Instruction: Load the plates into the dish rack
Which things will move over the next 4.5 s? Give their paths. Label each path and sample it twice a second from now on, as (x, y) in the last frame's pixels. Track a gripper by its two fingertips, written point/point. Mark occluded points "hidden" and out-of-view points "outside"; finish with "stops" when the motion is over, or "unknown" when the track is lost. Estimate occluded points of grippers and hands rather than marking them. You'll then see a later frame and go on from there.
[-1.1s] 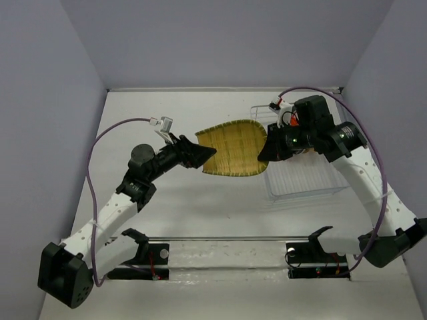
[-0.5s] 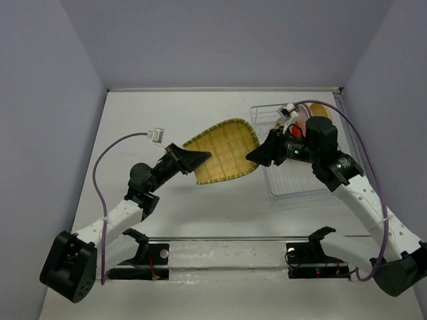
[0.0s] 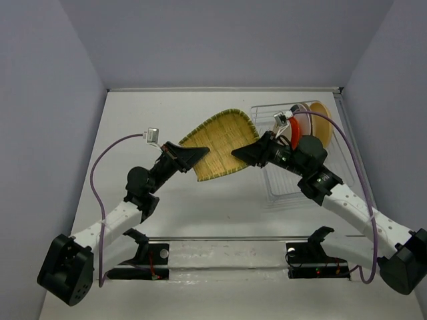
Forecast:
woven bamboo plate: (221, 145) (243, 133) (274, 113) (278, 126) (272, 125) (269, 128) stops
robot's left gripper: (208, 147)/(208, 147) (196, 148)/(207, 152) (170, 151)/(189, 158) (167, 152)/(187, 158) (167, 152)/(187, 158) (167, 152)/(187, 158) (167, 152)/(187, 158) (167, 152)/(187, 158) (164, 151)/(185, 156) (162, 148)/(182, 154)
robot's right gripper: (232, 150)/(234, 149) (263, 118)/(267, 118) (287, 115)/(292, 115) (289, 120)/(294, 120) (283, 119)/(288, 119) (279, 125)/(284, 125) (278, 130)/(283, 130) (269, 128)/(287, 129) (268, 122)/(291, 123) (283, 154)/(303, 149)

